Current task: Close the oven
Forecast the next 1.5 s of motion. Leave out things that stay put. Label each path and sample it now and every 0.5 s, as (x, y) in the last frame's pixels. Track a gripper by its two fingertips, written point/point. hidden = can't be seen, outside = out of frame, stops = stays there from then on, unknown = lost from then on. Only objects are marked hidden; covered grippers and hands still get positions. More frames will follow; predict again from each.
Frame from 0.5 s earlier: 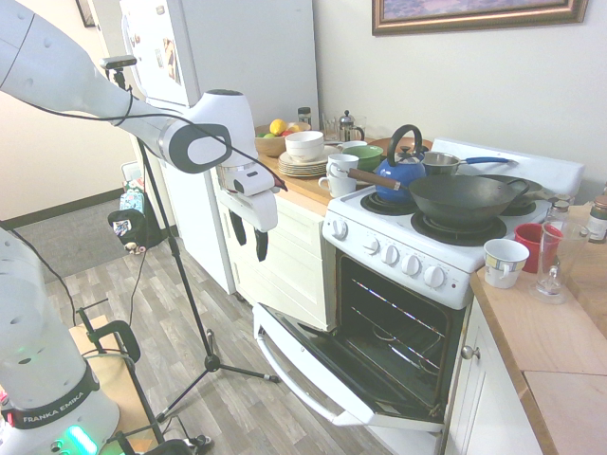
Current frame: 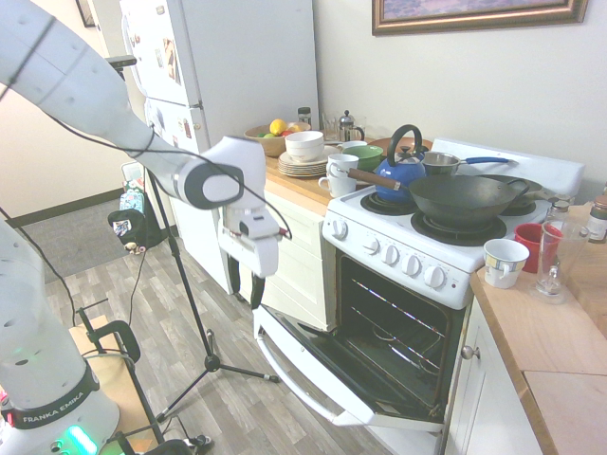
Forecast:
white oven door: (340, 373) (340, 373) (340, 373) (377, 355)
robot gripper: (235, 293)/(253, 308) (243, 357)/(256, 381) (262, 376)/(277, 396) (289, 320)/(305, 340)

